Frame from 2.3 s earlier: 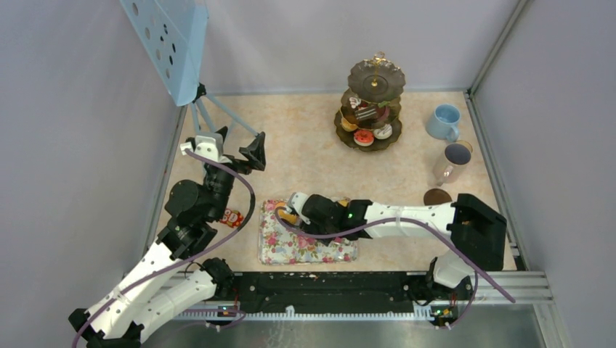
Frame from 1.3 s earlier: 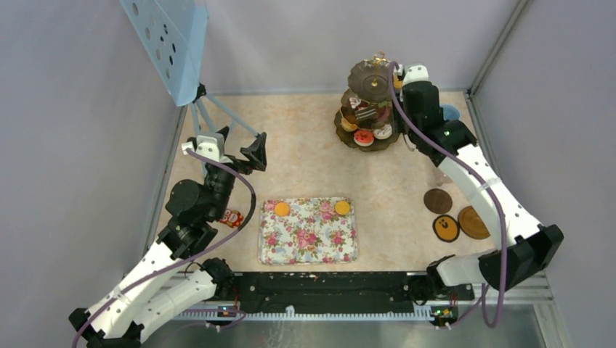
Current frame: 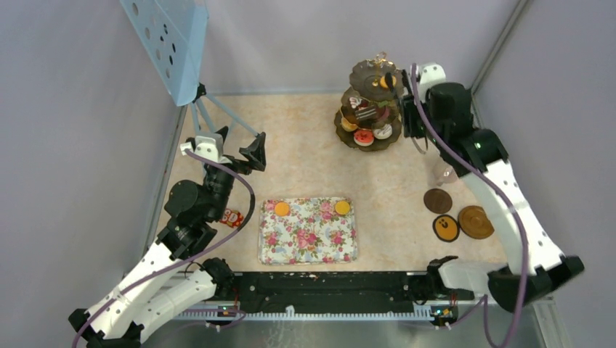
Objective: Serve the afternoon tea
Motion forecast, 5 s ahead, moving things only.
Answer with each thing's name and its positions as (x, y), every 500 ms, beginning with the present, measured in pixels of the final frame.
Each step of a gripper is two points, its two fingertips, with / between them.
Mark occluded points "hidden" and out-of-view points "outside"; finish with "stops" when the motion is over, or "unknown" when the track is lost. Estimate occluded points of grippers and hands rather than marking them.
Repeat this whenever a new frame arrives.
black-tipped metal tongs: (409, 111) (311, 205) (307, 222) (305, 225) (304, 226) (303, 225) (305, 223) (308, 221) (311, 219) (345, 162) (375, 108)
robot's left gripper: (228, 127)/(263, 133) (215, 130)/(252, 132) (209, 130)/(245, 130) (211, 130)/(248, 130) (213, 130)/(249, 130) (215, 129)/(251, 130) stops
robot's right gripper: (403, 119)/(417, 115) (312, 209)/(318, 199) (303, 229)/(311, 219) (303, 233)/(312, 224) (306, 237)/(315, 228) (303, 237)/(312, 227) (302, 236)/(310, 226) (304, 235)/(311, 227) (316, 231)/(322, 223) (367, 149)/(378, 144) (374, 111)/(385, 107)

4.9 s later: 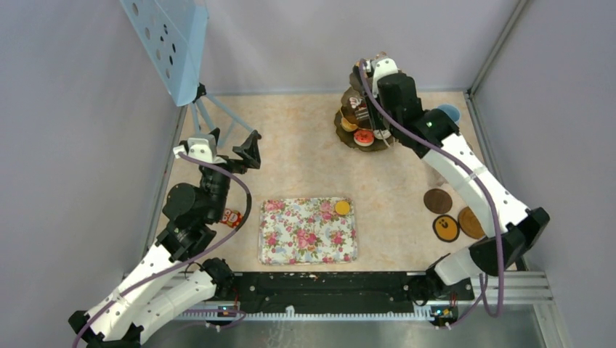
orange macaron: hidden (360, 70) (361, 72) (362, 74) (359, 86) hidden hidden (363, 87) stops
yellow macaron: (343, 208) (343, 208) (343, 208) (343, 208) (343, 208) (343, 208) (343, 208) (343, 208) (336, 213) (329, 218) (328, 219)
black-tipped metal tongs: (376, 111) (372, 100) (372, 101) (372, 101) (366, 107) (361, 135) (360, 181) (359, 227) (353, 231) stops
robot's right gripper: (375, 113)/(386, 109) (366, 108)/(376, 104) (372, 107)/(382, 104) (370, 109)/(382, 106) (370, 108)/(382, 104) (351, 177)/(359, 169) (360, 233)/(370, 226) (357, 233)/(368, 228) (353, 238)/(363, 233) stops

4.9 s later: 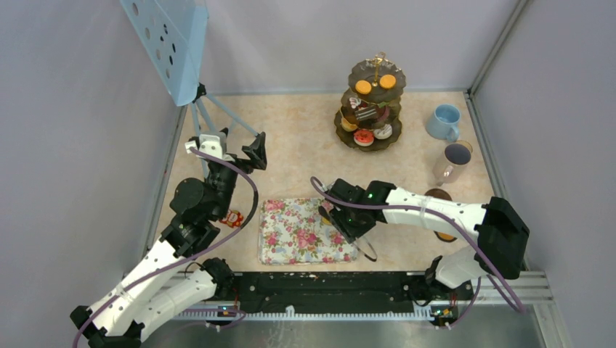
yellow macaron: (328, 219) (328, 217) hidden hidden hidden hidden hidden (372, 97) (378, 93) stops
black-tipped metal tongs: (351, 232) (350, 235) (352, 236) (351, 236) (351, 235) (351, 235) (350, 227) (380, 142) (389, 122) stops
robot's right gripper: (349, 239)/(359, 231) (350, 244)/(360, 235) (354, 244)/(364, 234) (355, 245)/(364, 236) (353, 244)/(362, 234) (353, 242)/(360, 234) (348, 234)/(355, 227) (376, 151)/(386, 147) (389, 130)/(399, 127) stops

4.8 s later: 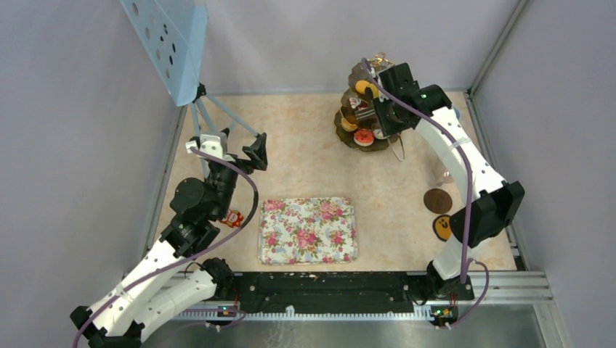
black-tipped metal tongs: (387, 121) (387, 121) (382, 133) (362, 173) (343, 213) (328, 239) stops
robot's left gripper: (228, 129)/(263, 133) (228, 129)/(263, 133) (228, 129)/(263, 133) (228, 129)/(263, 133) (206, 134)/(241, 131) (202, 134)/(237, 129) (202, 134)/(237, 130) (205, 133)/(240, 130) (205, 133)/(241, 130) stops
robot's right gripper: (387, 131)/(397, 127) (387, 131)/(399, 126) (387, 130)/(400, 125) (379, 140)/(391, 133) (342, 230)/(345, 219) (338, 245)/(339, 232) (337, 252)/(340, 224) (359, 181)/(390, 174) (412, 184)/(436, 199) (412, 186)/(435, 200) (407, 184)/(427, 196)

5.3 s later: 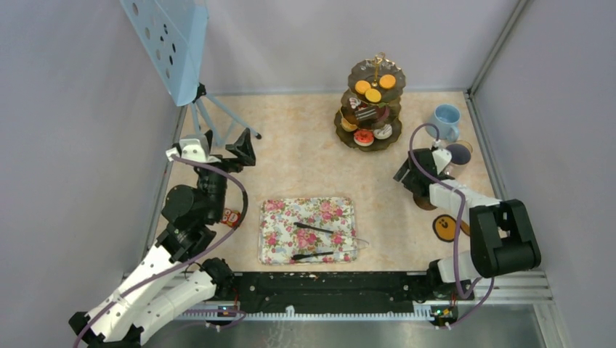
dark brown round coaster: (426, 198) (404, 182) (374, 169) (359, 172) stops
tall pale pink mug: (452, 163) (452, 163) (452, 163) (452, 163) (452, 164) (452, 164) (446, 164) (410, 162) (374, 161) (359, 165) (357, 164)
robot's left gripper: (212, 131)/(248, 129) (236, 119)/(270, 119) (233, 111)/(269, 112) (229, 114)/(266, 118) (230, 119)/(266, 125) (228, 120)/(265, 127) (231, 121)/(267, 128) stops
robot's right gripper: (401, 177)/(419, 189) (375, 165)/(393, 175) (350, 159)/(367, 167) (330, 169)/(347, 173) (332, 166)/(352, 166) (448, 145)/(473, 162) (461, 165)/(469, 173) (461, 168)/(462, 168) (391, 154)/(392, 154) (370, 155)/(371, 155) (368, 154)/(370, 154)

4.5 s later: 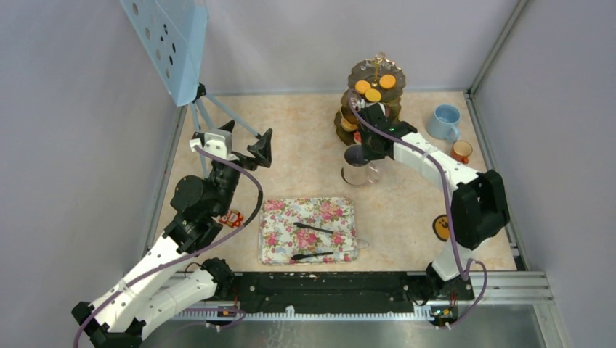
orange coaster with black rim: (446, 228) (446, 228) (446, 228) (446, 228) (446, 228) (446, 228) (446, 228) (446, 228) (440, 220) (422, 196) (414, 187)
robot's right gripper: (370, 156)/(371, 155) (368, 154)/(369, 154) (367, 154)/(368, 154) (367, 154)/(368, 154) (369, 155)/(371, 155) (367, 154)/(376, 153) (426, 136)/(446, 142) (440, 222)/(453, 241) (444, 222)/(456, 247) (405, 185)/(418, 207) (418, 182)/(431, 201)

